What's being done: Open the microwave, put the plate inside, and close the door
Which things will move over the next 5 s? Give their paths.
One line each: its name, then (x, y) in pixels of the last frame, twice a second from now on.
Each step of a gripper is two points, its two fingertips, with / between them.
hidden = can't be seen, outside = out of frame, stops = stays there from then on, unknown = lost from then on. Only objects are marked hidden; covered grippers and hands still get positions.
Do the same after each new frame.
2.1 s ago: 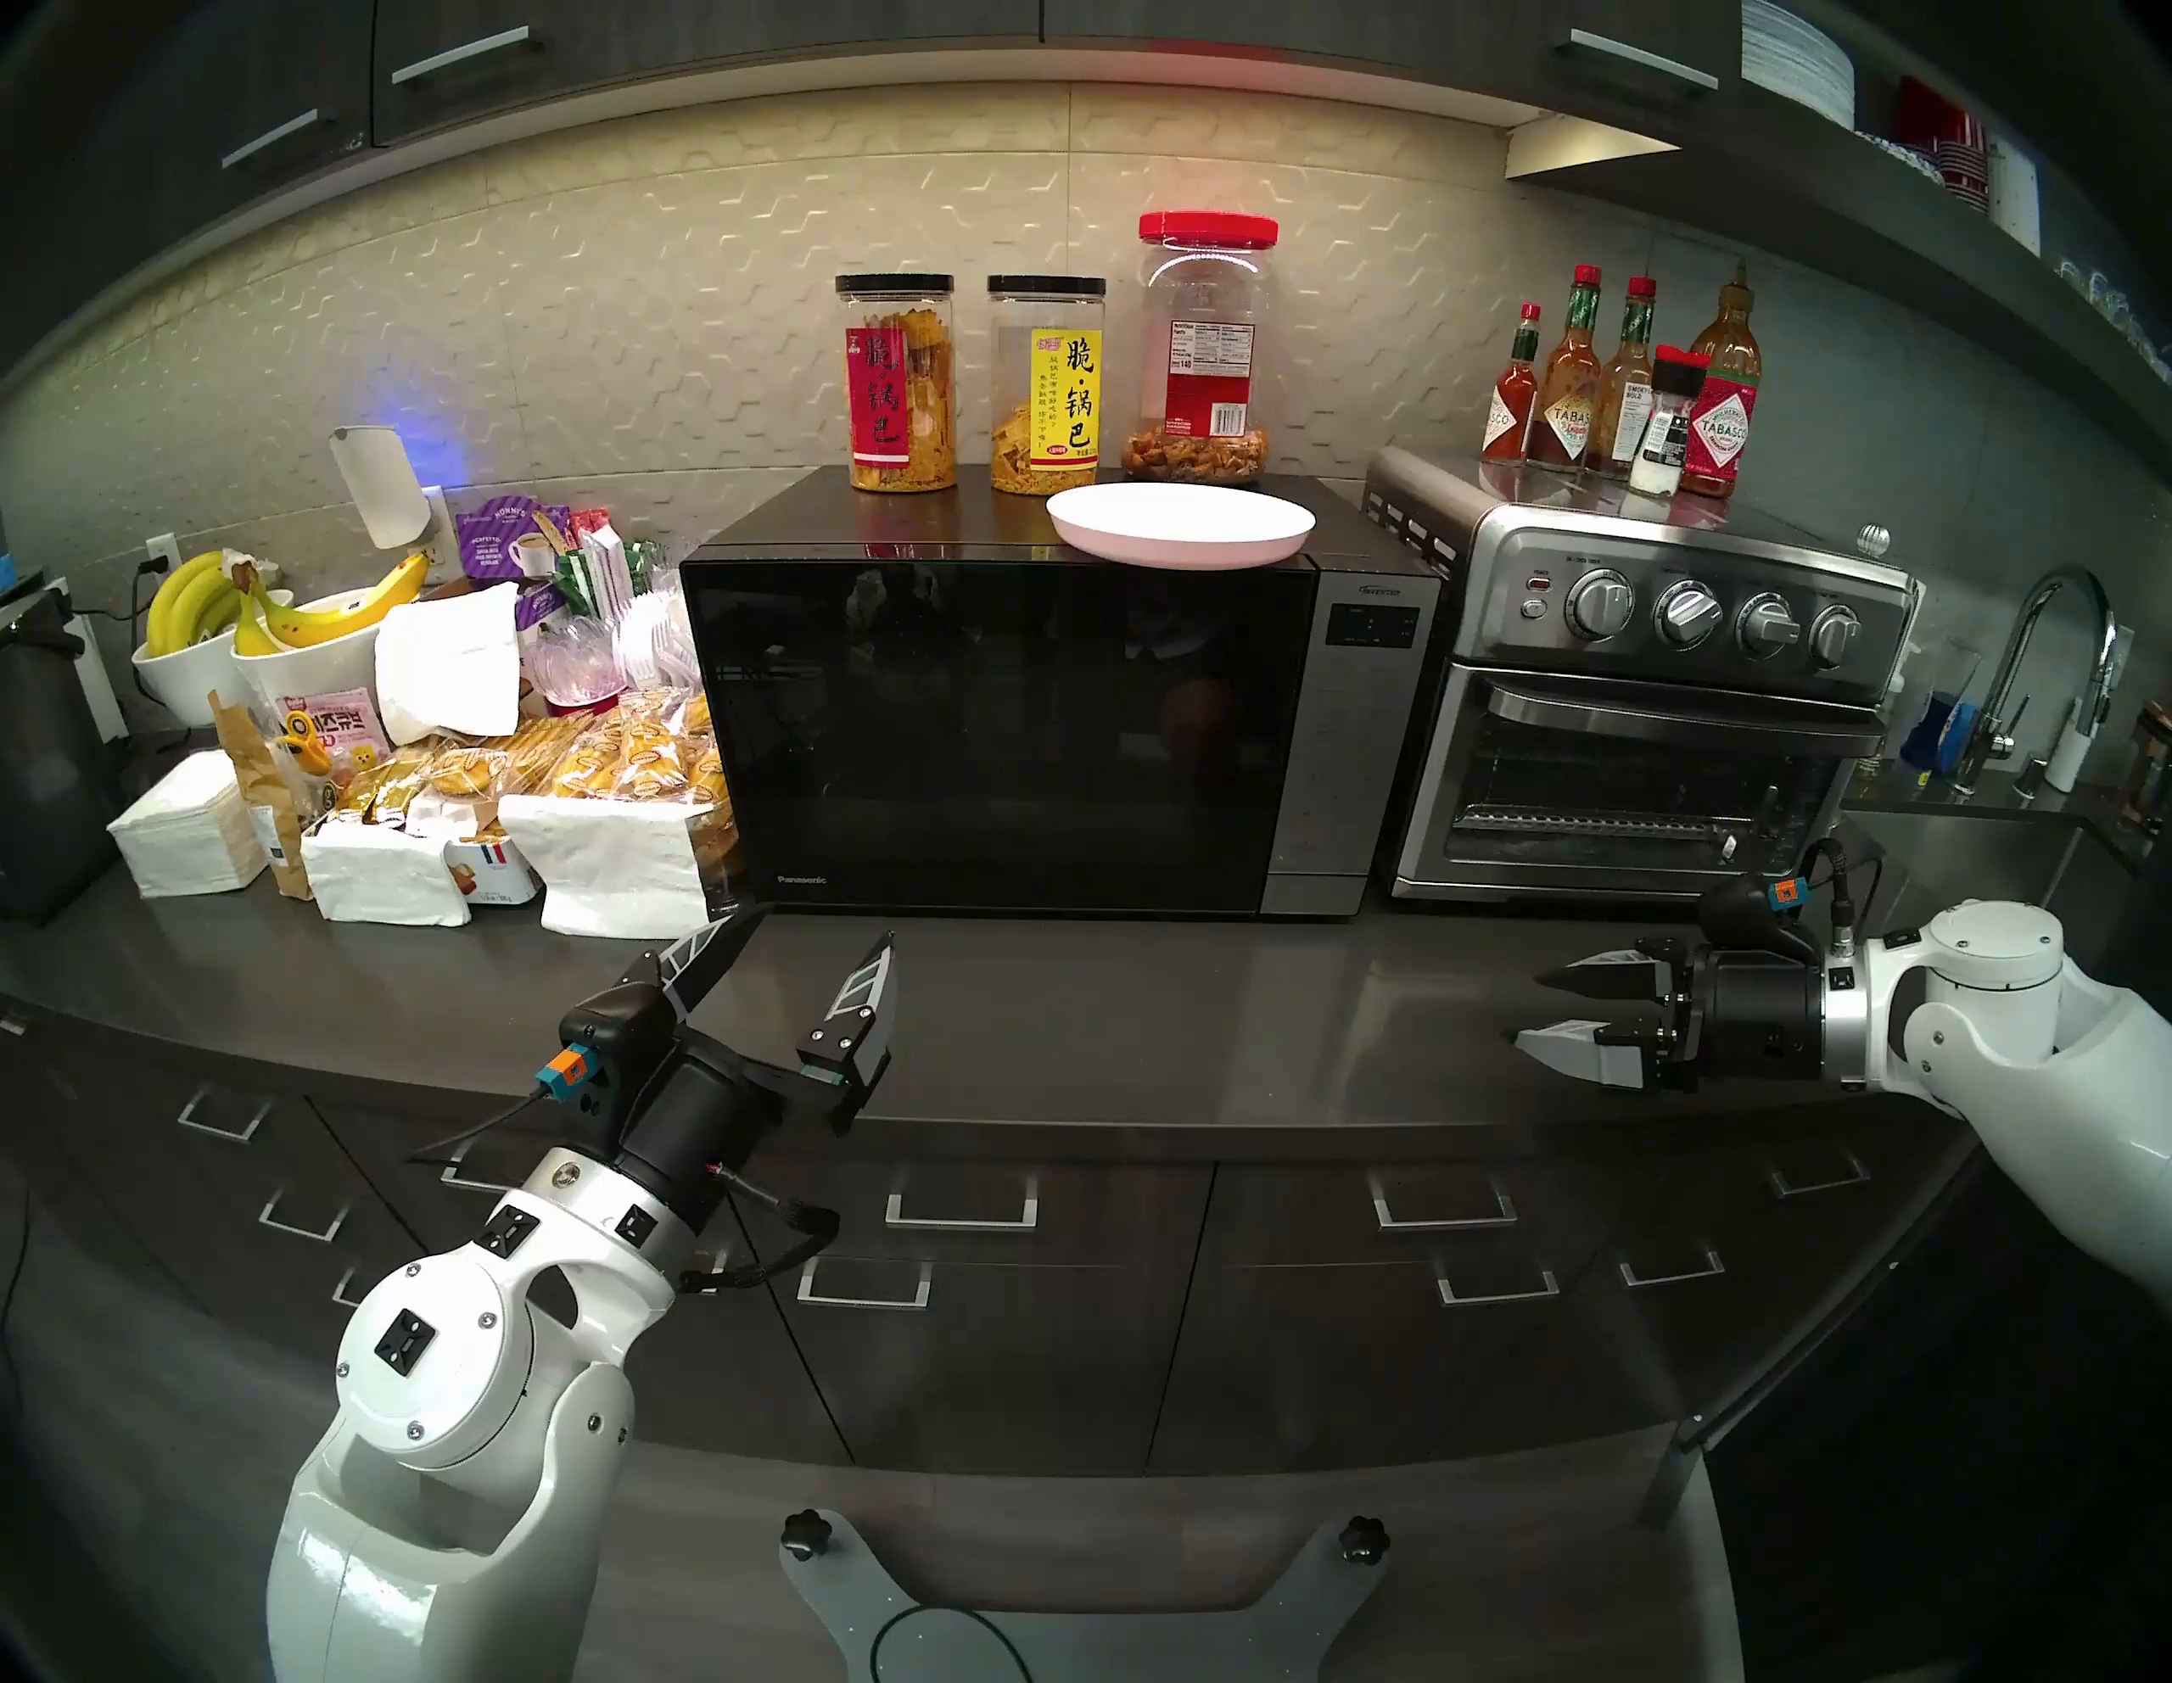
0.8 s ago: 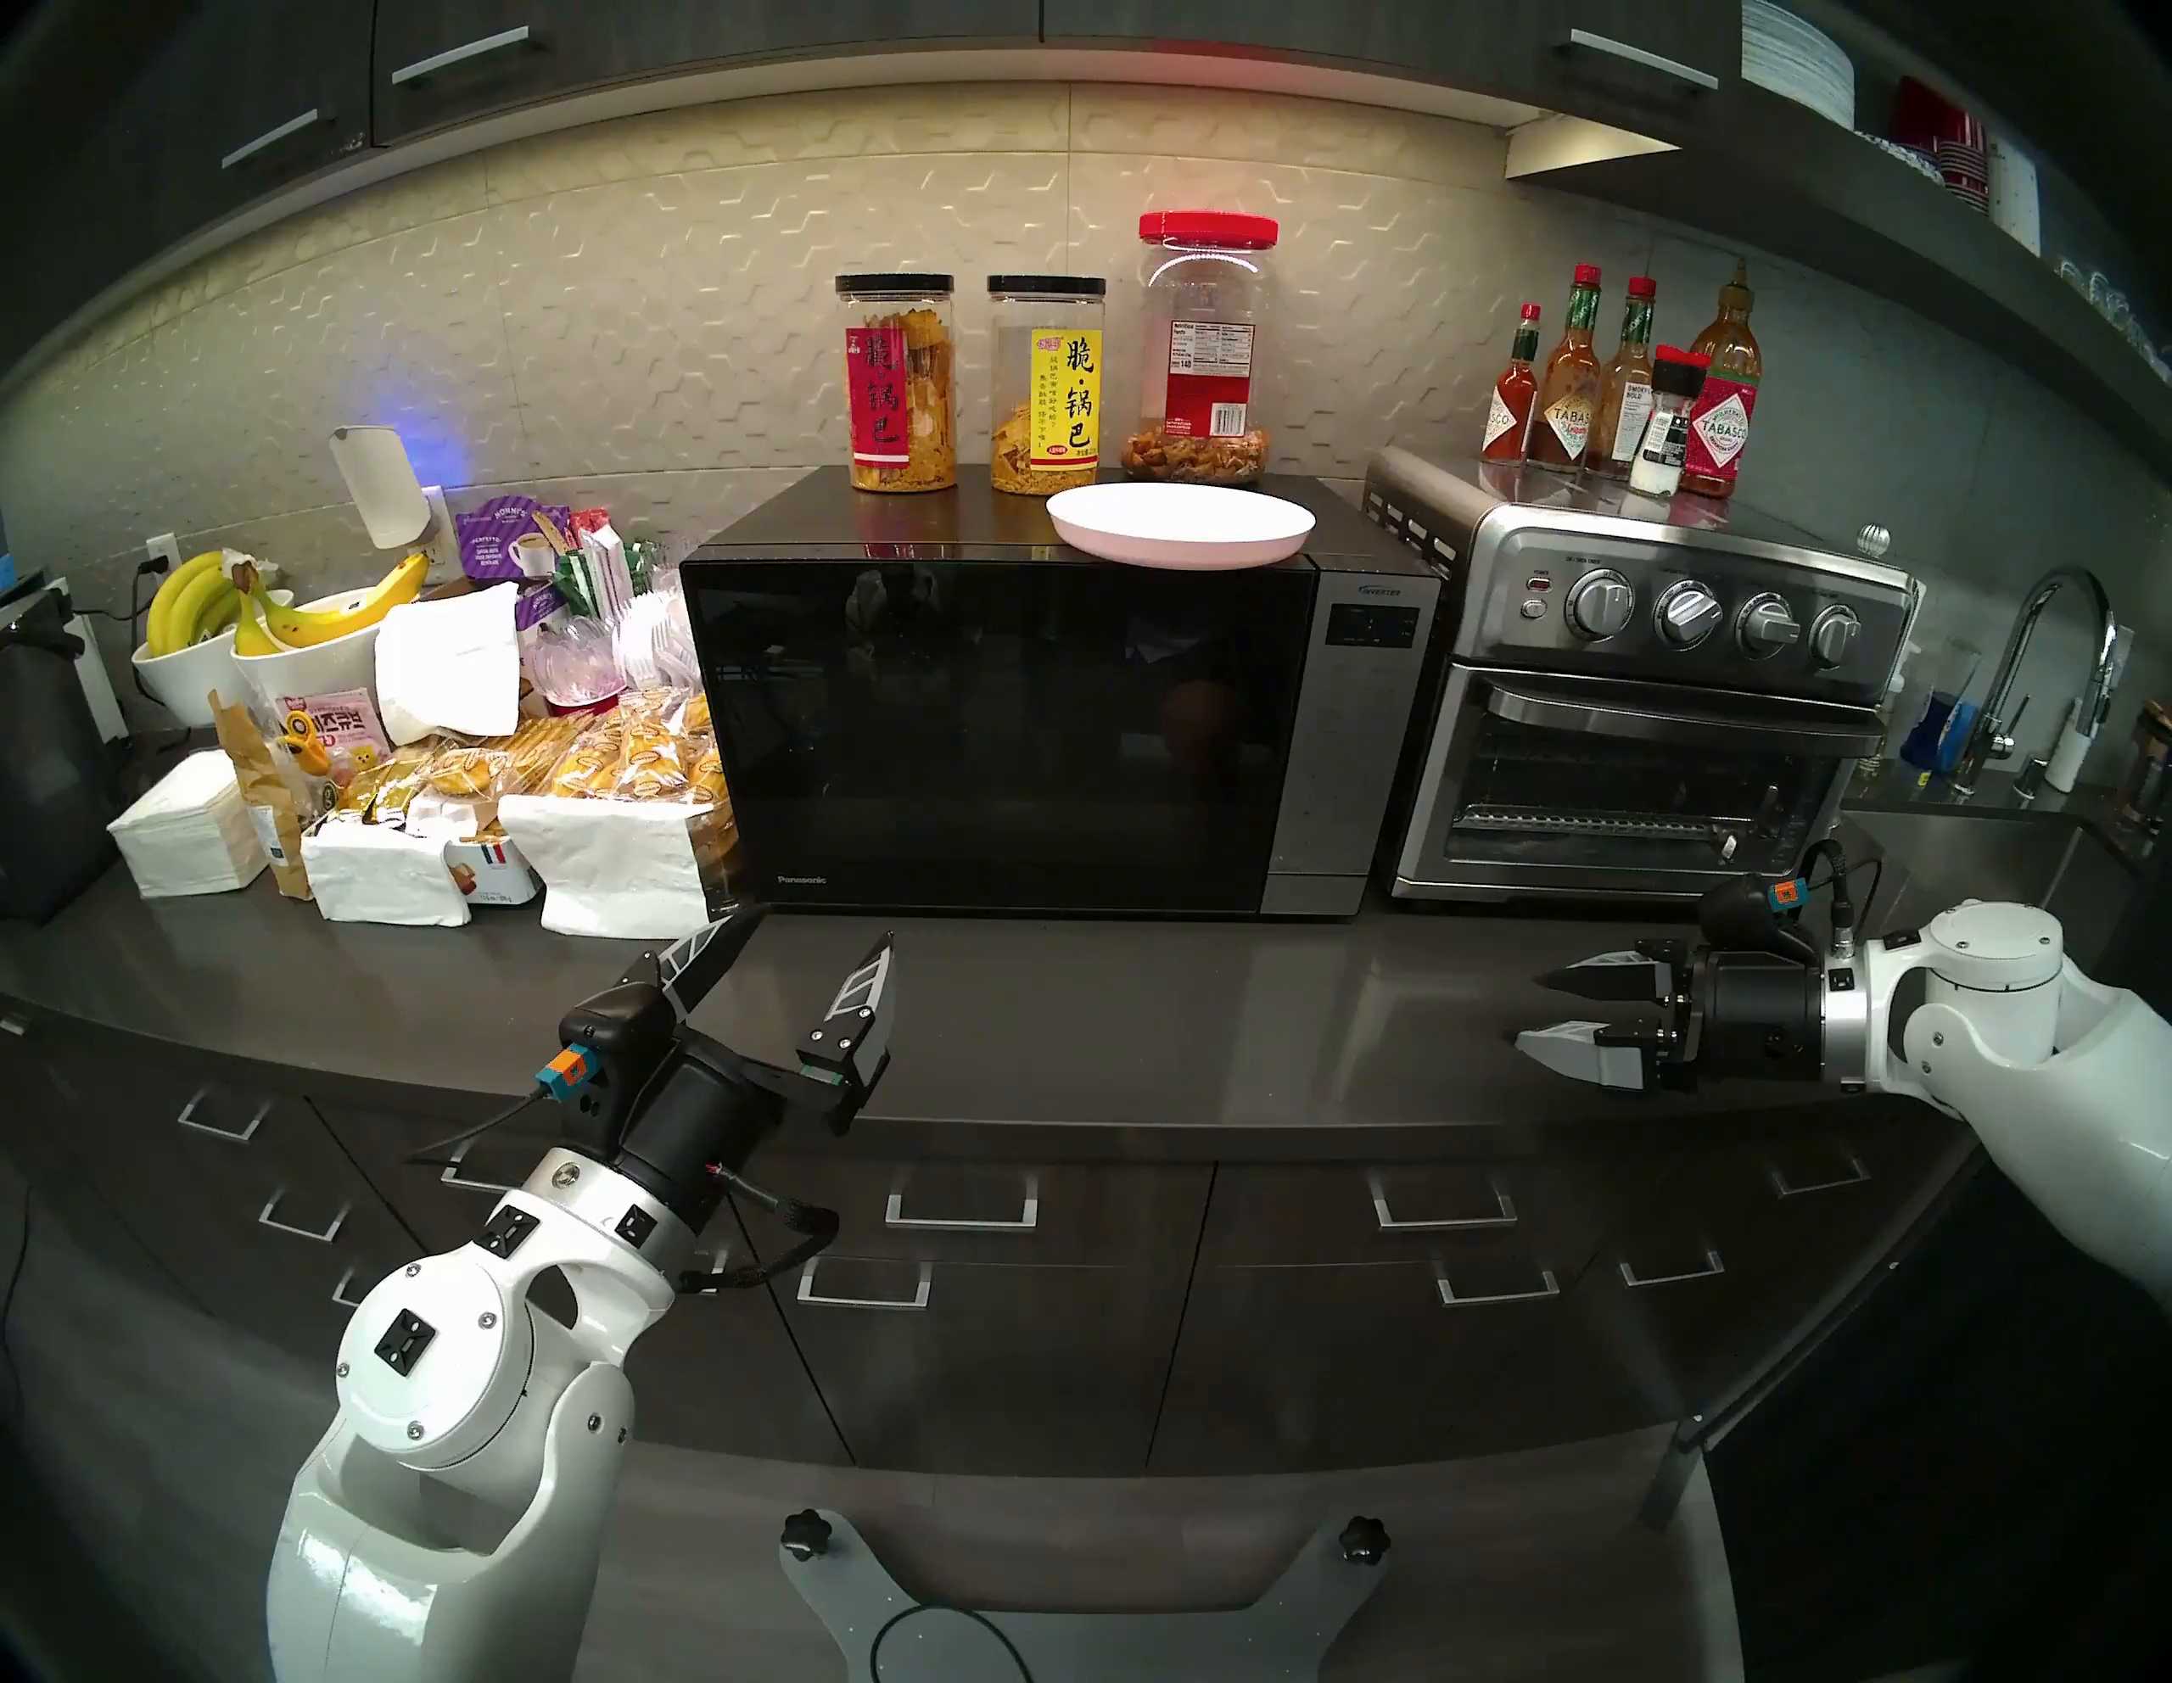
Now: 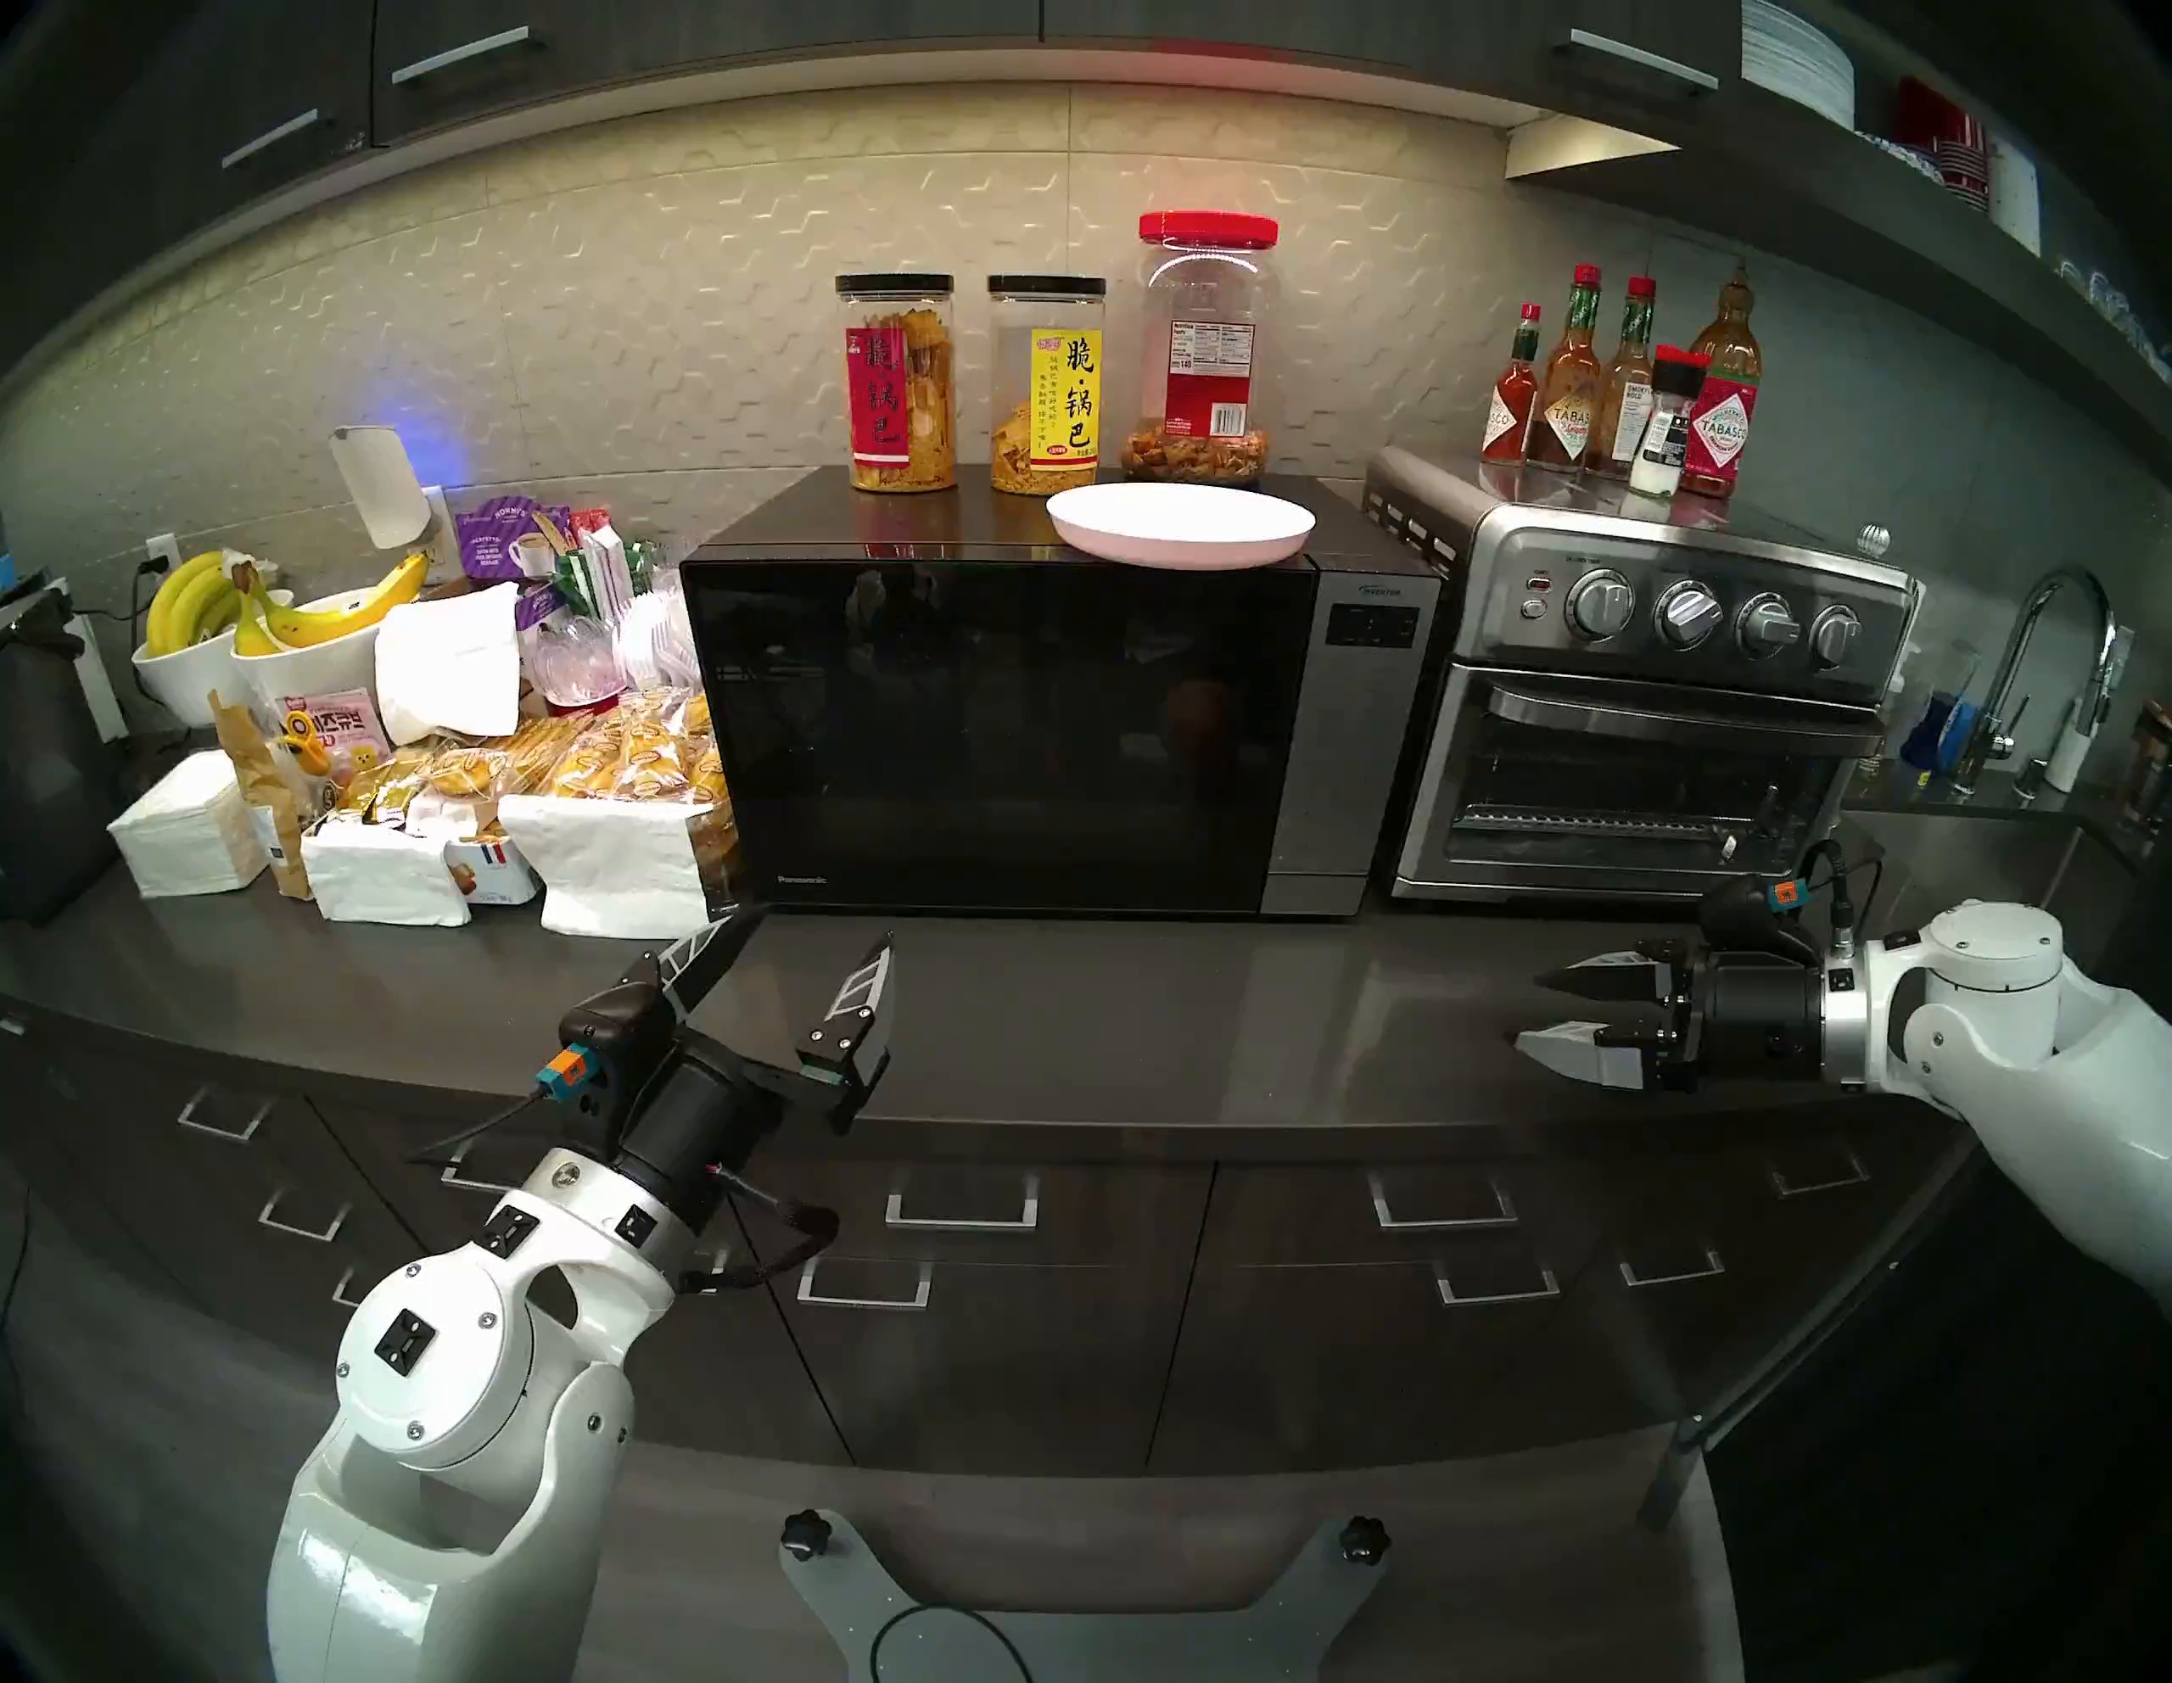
robot's right gripper: (1544, 988)/(1511, 1041) (1544, 989)/(1511, 1041) (1544, 989)/(1511, 1041) (1533, 1002)/(1501, 1056) (1500, 1019)/(1462, 1076) (1437, 1023)/(1387, 1077) (1390, 980)/(1325, 1025) (1375, 948)/(1300, 982) (1368, 921)/(1292, 947) (1371, 909)/(1293, 930) (1381, 903)/(1303, 919)

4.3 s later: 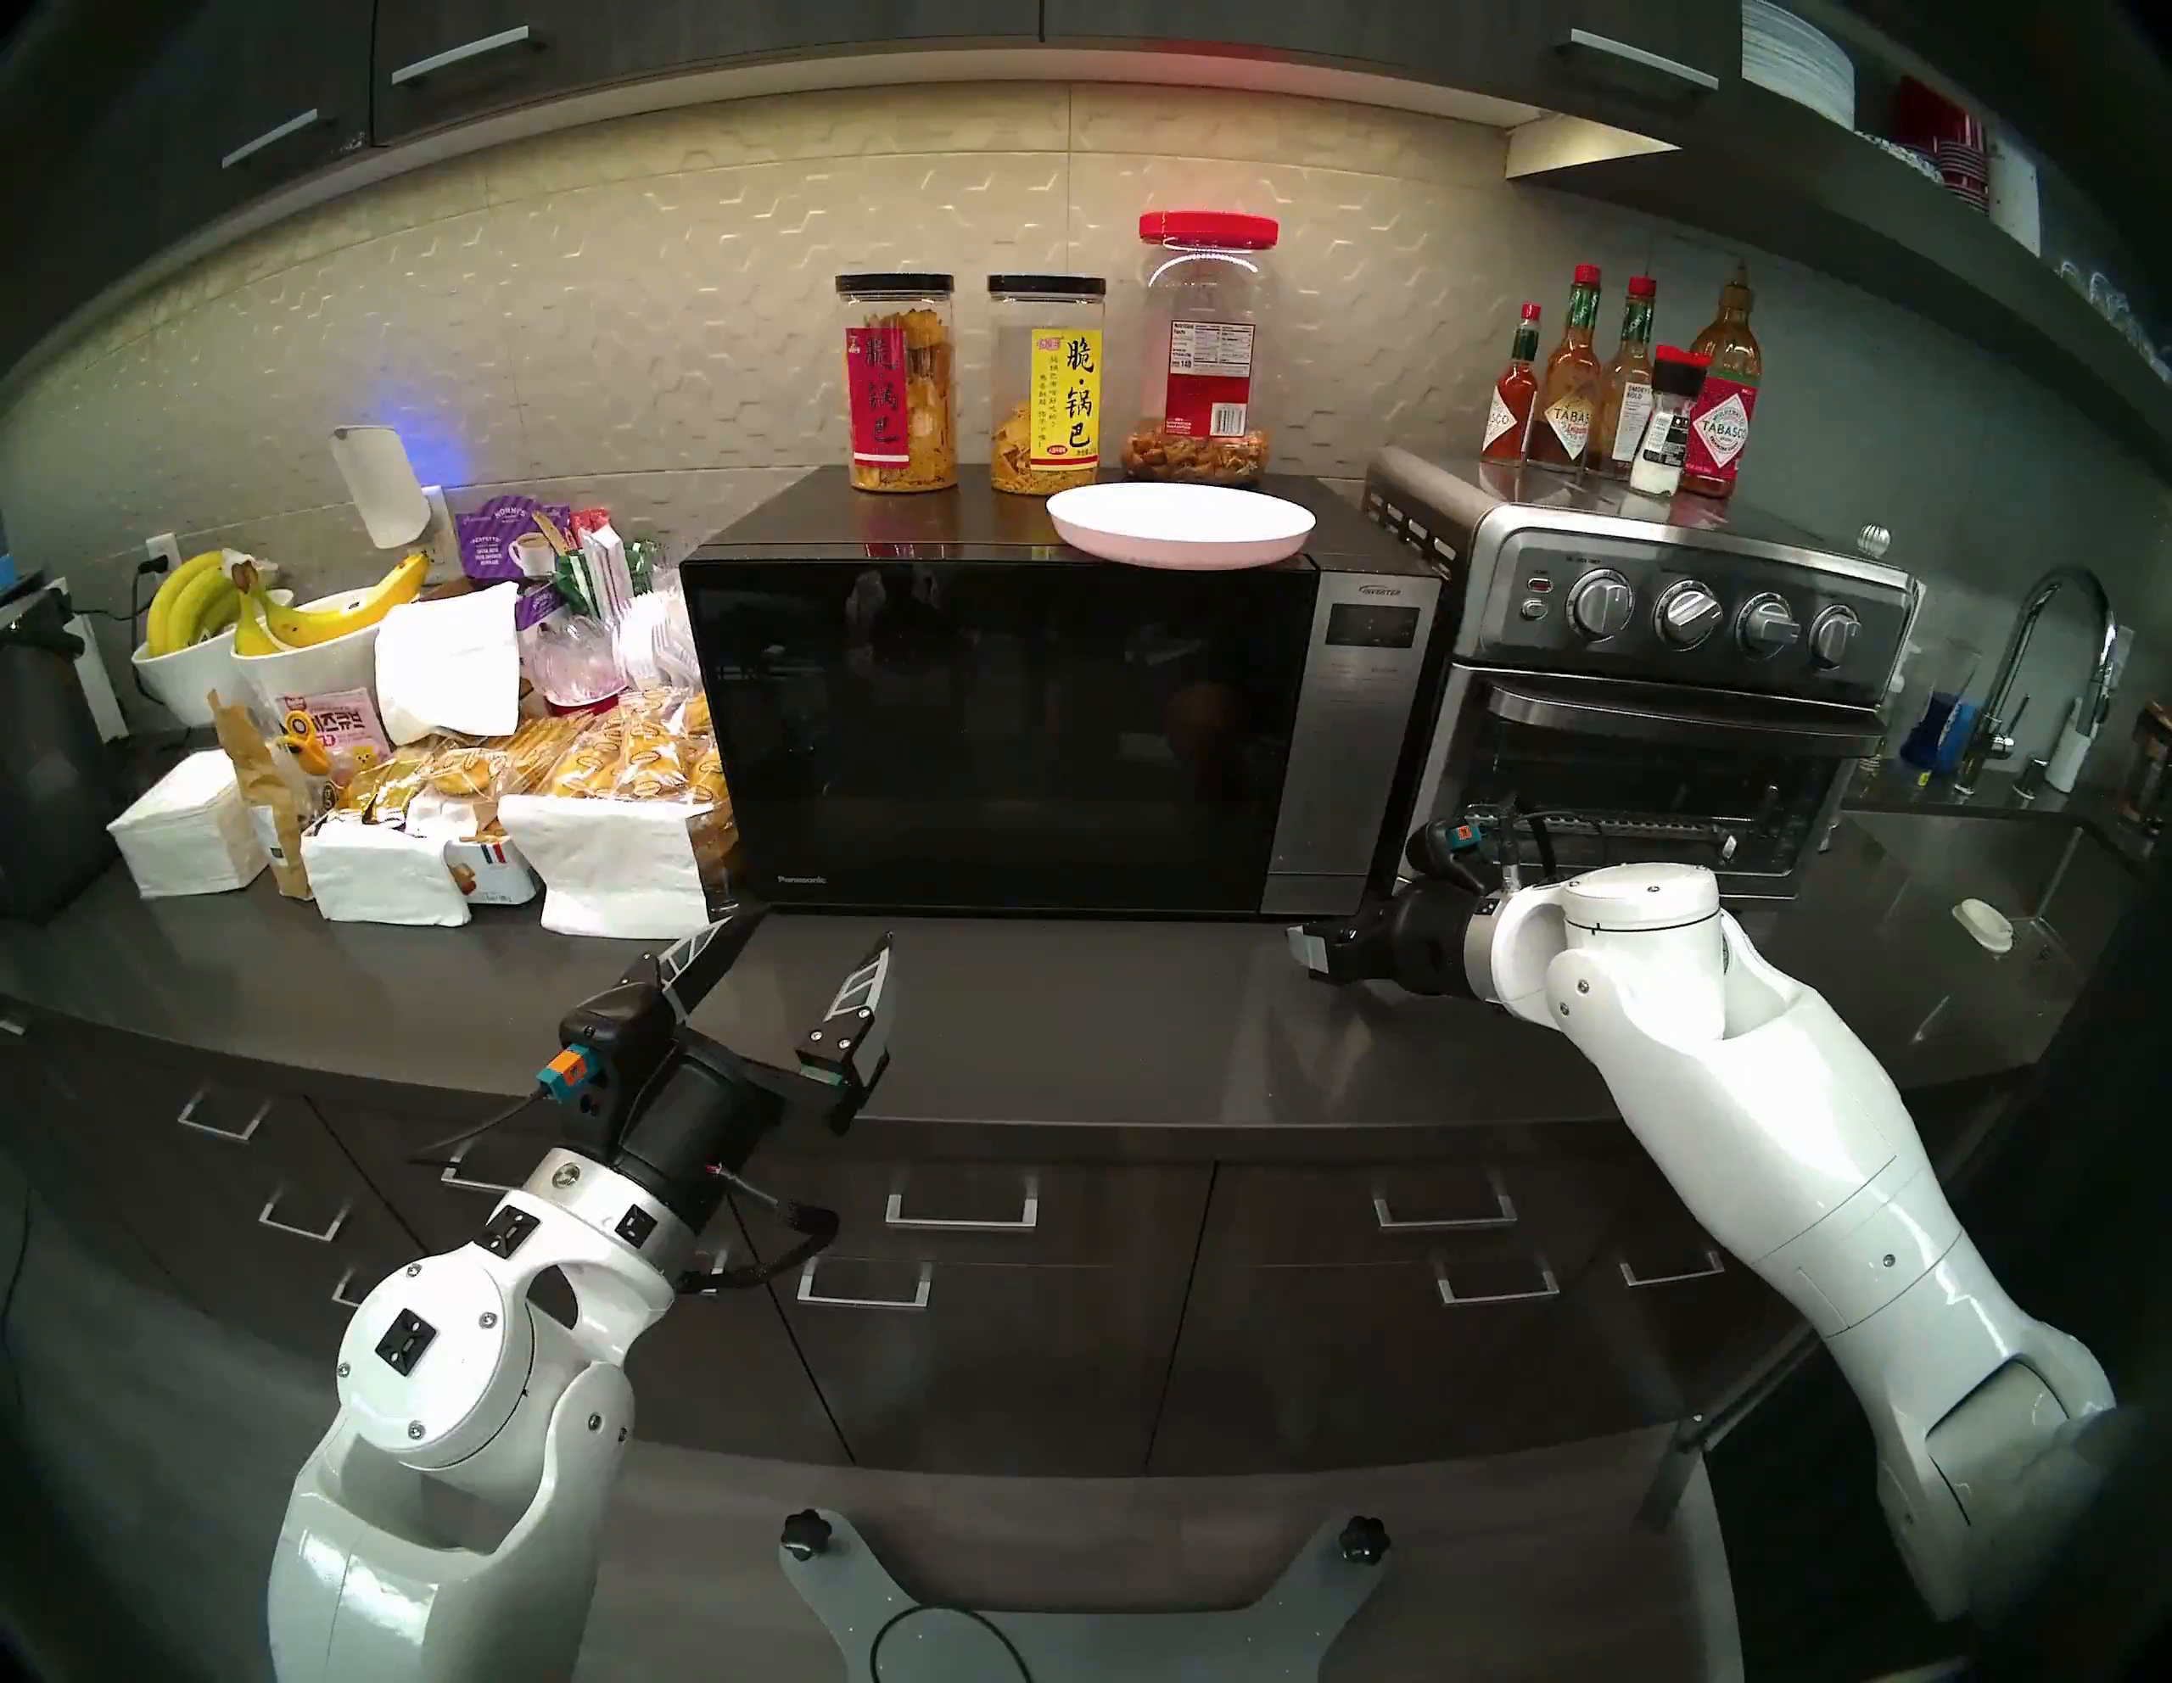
black microwave door: (998, 740) (998, 740) (998, 740) (998, 740) (998, 740) (998, 740) (998, 741) (999, 758) (998, 790) (993, 809) (991, 814)
robot's right gripper: (1369, 914)/(1292, 937) (1375, 903)/(1297, 922) (1386, 904)/(1308, 918) (1382, 908)/(1306, 919) (1358, 912)/(1335, 915) (1346, 907)/(1343, 908) (1337, 907)/(1334, 907) (1328, 906)/(1325, 907) (1327, 915)/(1324, 915) (1358, 913)/(1356, 914) (1409, 923)/(1406, 923)

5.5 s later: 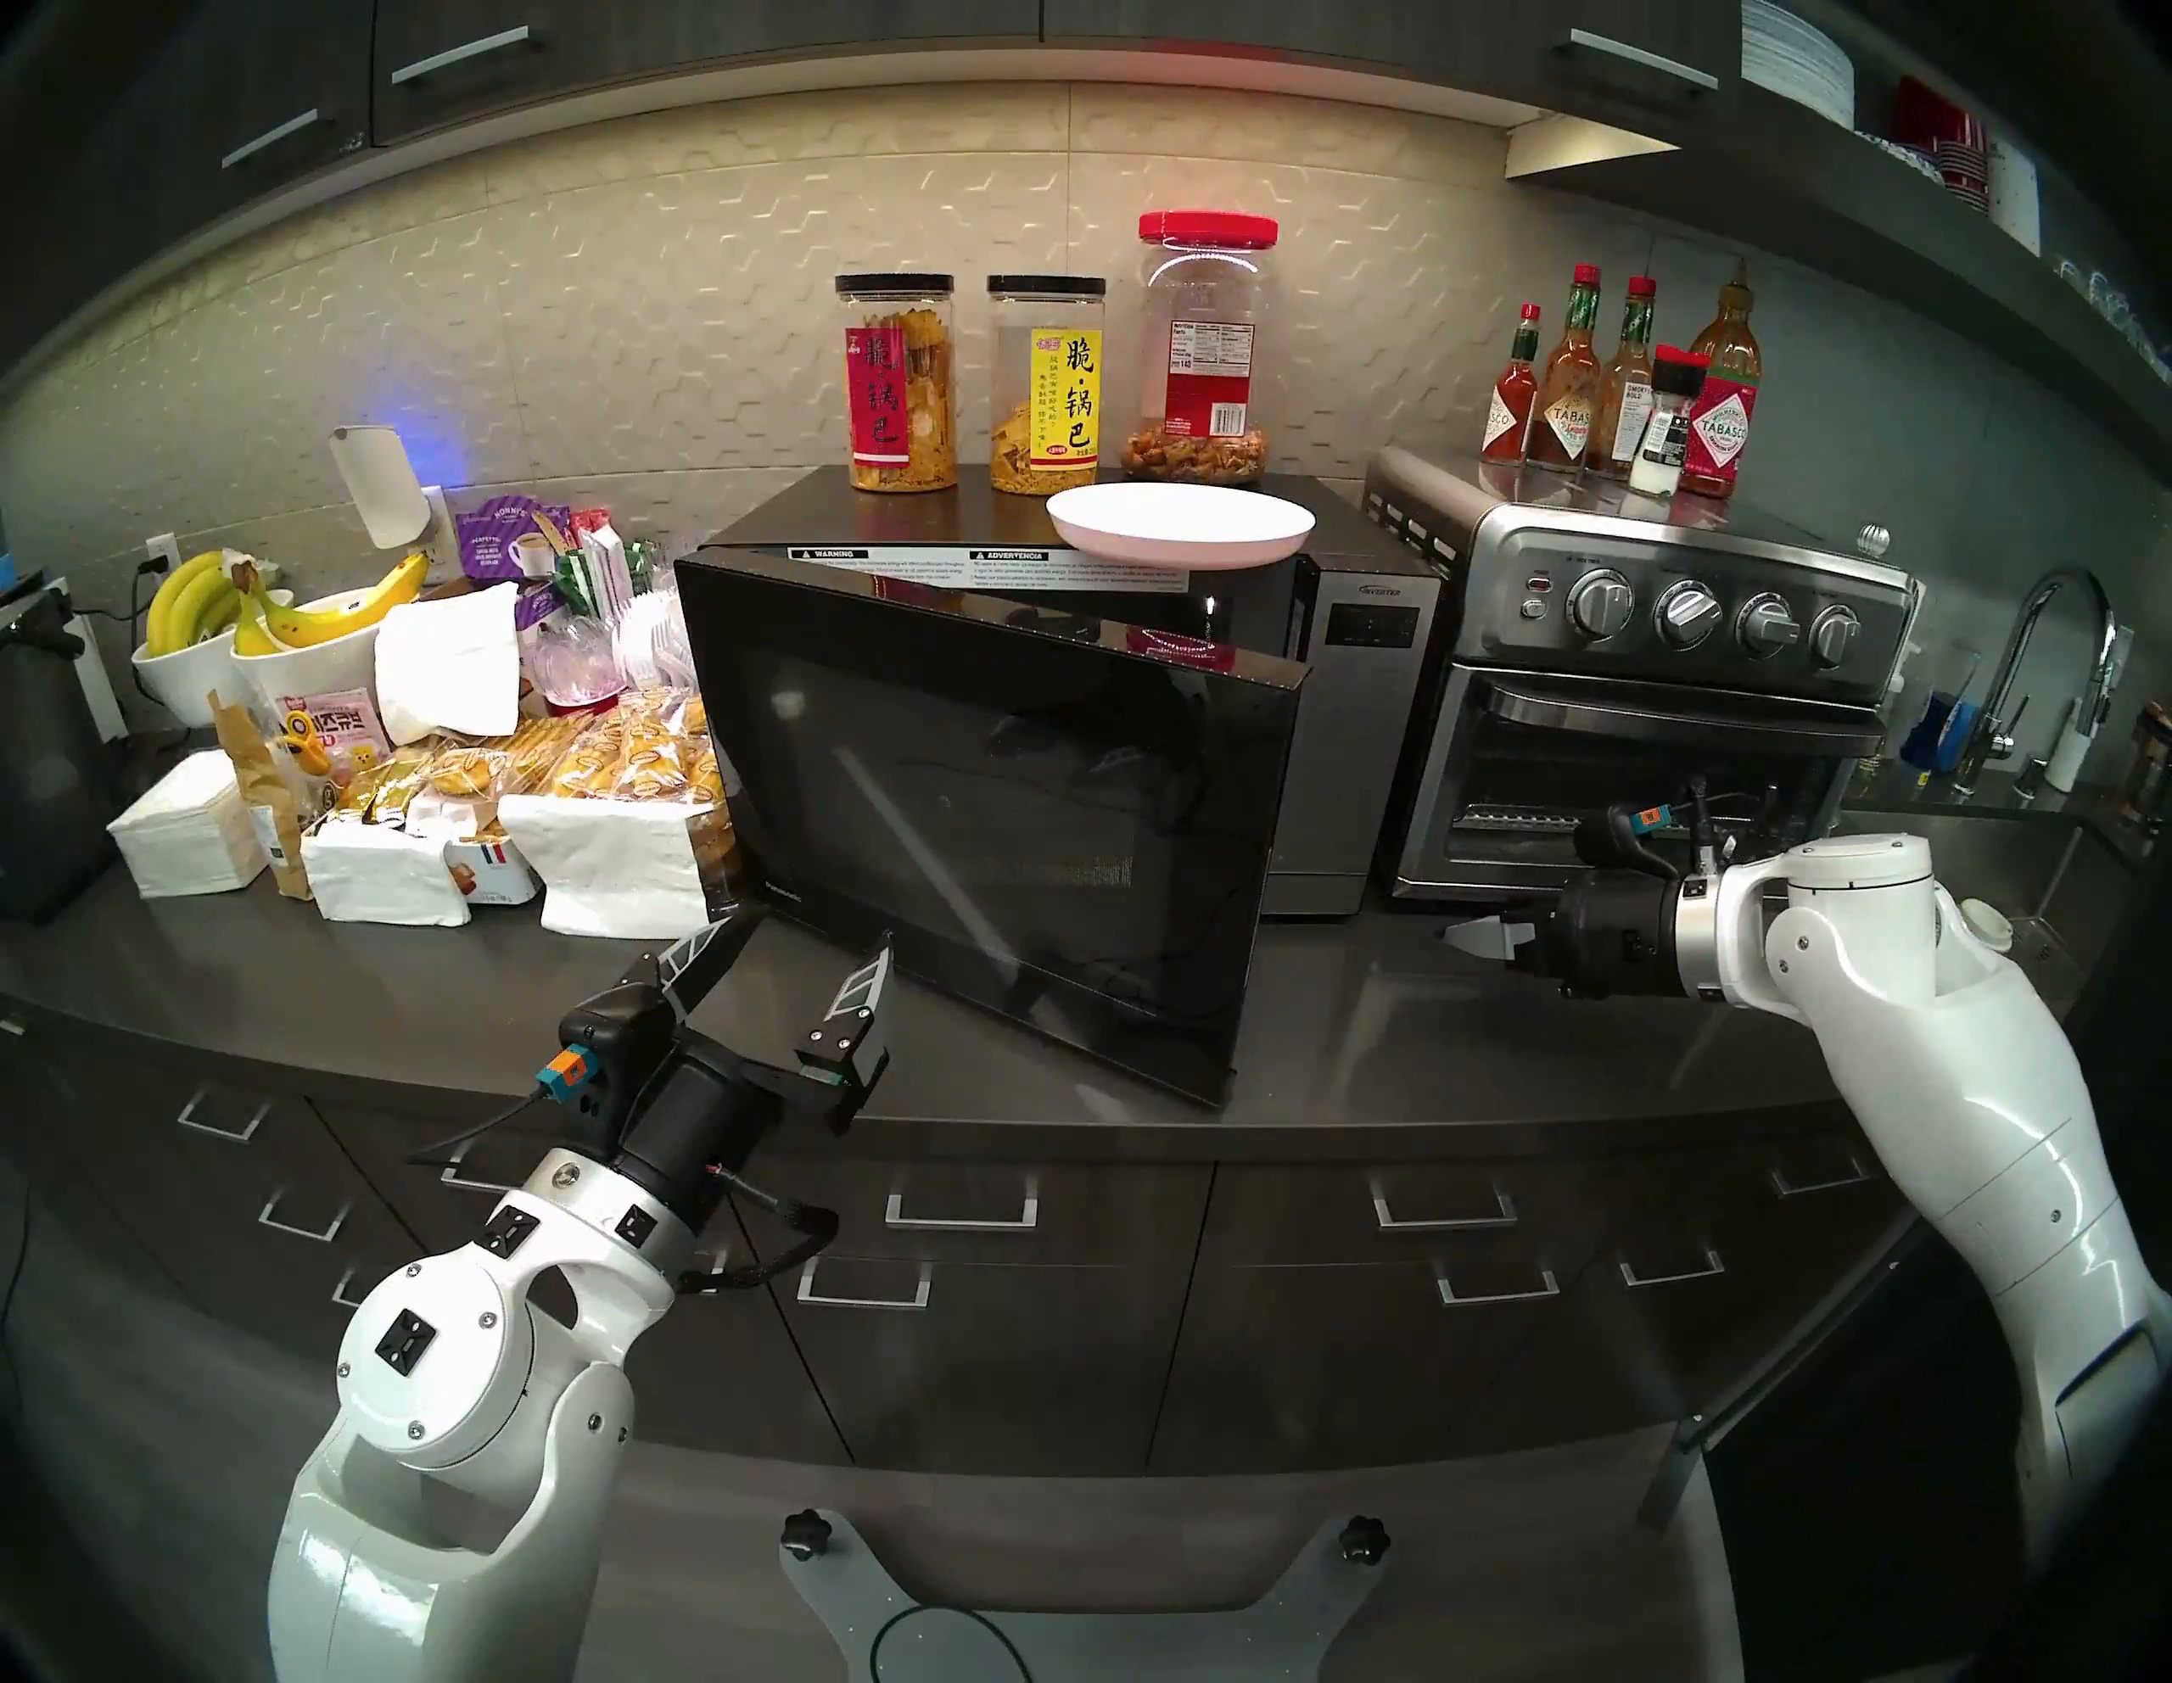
robot's right gripper: (1446, 940)/(1444, 940) (1449, 950)/(1448, 951) (1433, 943)/(1431, 944) (1389, 961)/(1387, 962) (1348, 961)/(1346, 962) (1332, 933)/(1330, 934) (1311, 922)/(1309, 923) (1272, 930)/(1270, 932) (1249, 944)/(1247, 945) (1265, 965)/(1264, 967) (1280, 981)/(1278, 983)

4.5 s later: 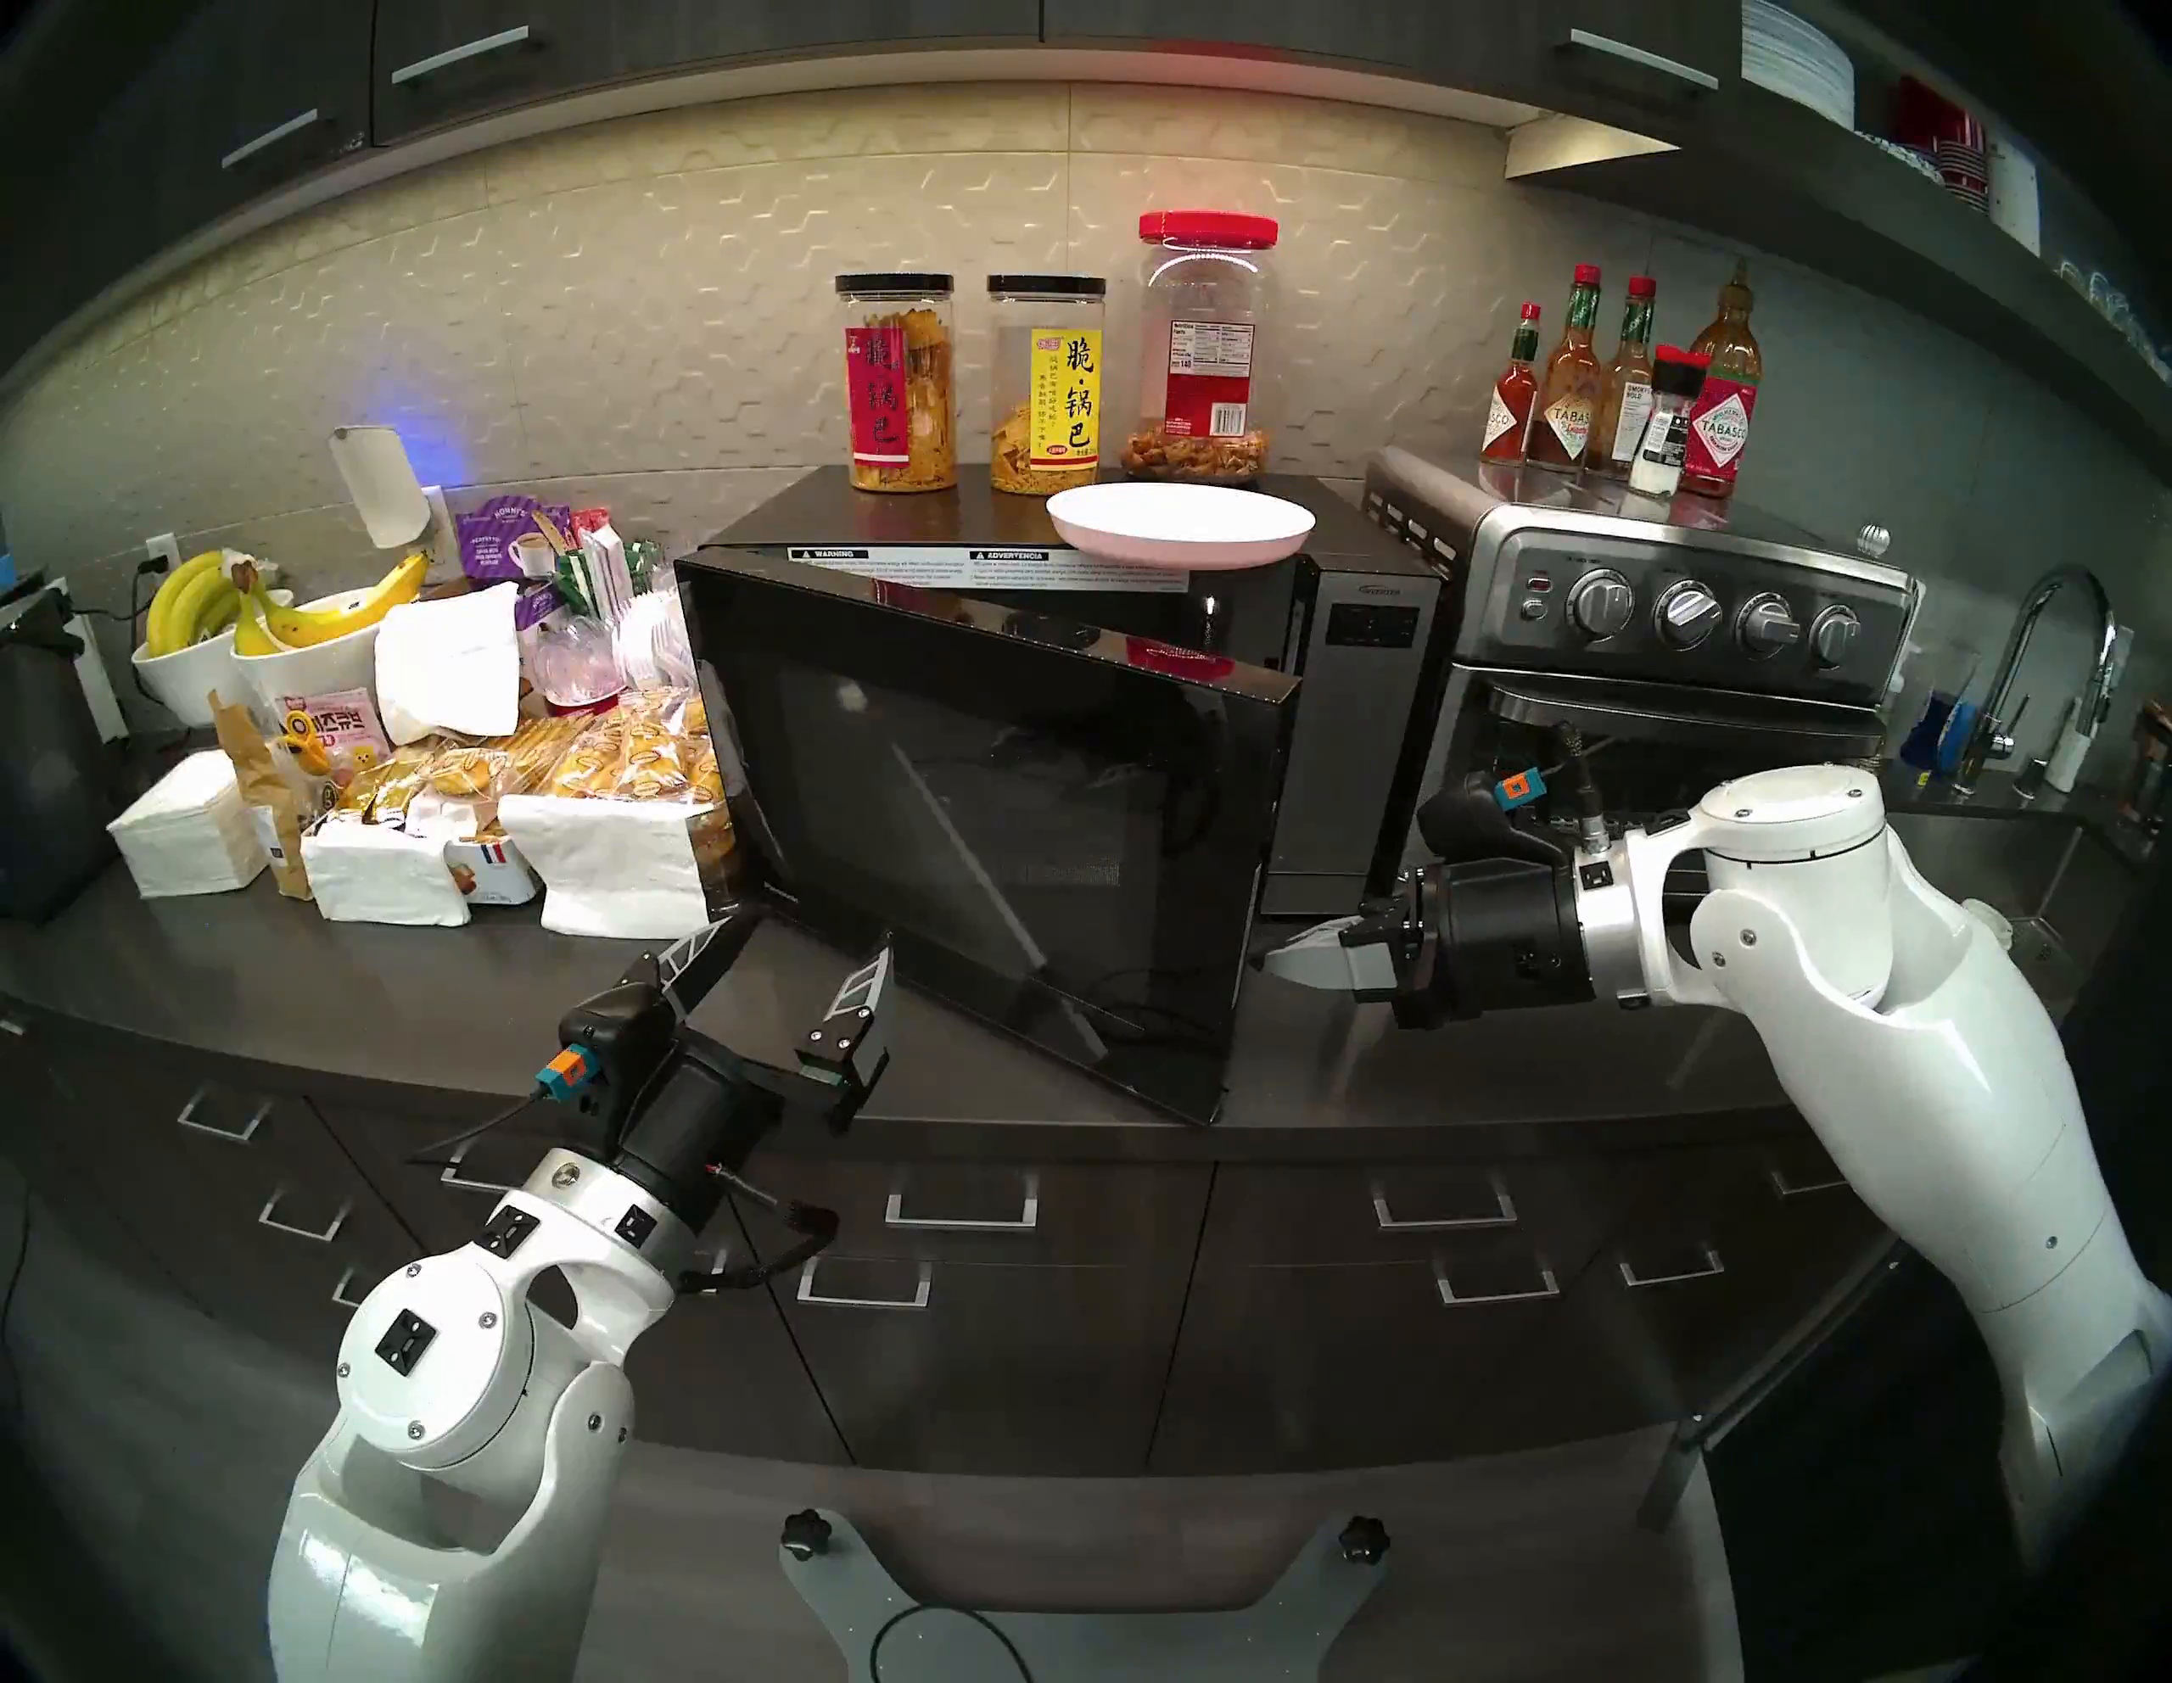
black microwave door: (988, 821) (986, 822) (985, 823) (984, 825) (977, 834) (969, 844) (960, 855) (954, 857) (942, 868) stops
robot's right gripper: (1265, 965)/(1264, 967) (1280, 981)/(1278, 983) (1274, 949)/(1272, 951) (1237, 969)/(1235, 972) (1217, 987)/(1216, 990) (1217, 1009)/(1215, 1011) (1205, 1039)/(1204, 1042) (1193, 1043)/(1191, 1046) (1165, 1085)/(1164, 1089) (1137, 1125)/(1135, 1129) (1100, 1167)/(1099, 1171)

